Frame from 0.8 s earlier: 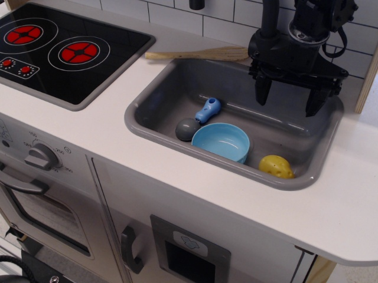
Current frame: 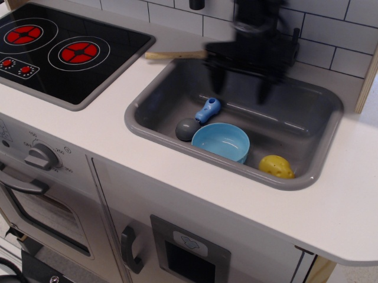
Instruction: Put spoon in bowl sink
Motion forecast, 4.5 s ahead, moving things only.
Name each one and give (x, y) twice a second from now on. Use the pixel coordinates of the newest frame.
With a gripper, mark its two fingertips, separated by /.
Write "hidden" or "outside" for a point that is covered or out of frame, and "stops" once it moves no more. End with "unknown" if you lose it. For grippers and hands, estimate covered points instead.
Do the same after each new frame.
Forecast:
gray spoon with blue handle: (198, 120) (198, 120) (198, 120) (200, 121) (202, 122) (205, 117) (207, 108) (218, 111) (229, 122) (231, 129)
black robot gripper: (217, 94)/(261, 104) (204, 93)/(242, 106) (194, 100)/(227, 114) (198, 107)/(226, 117) (203, 113)/(224, 121) (207, 111)/(225, 118) (210, 104)/(228, 111) (220, 105)/(240, 113) (229, 114)/(250, 122) (231, 120)/(252, 129)

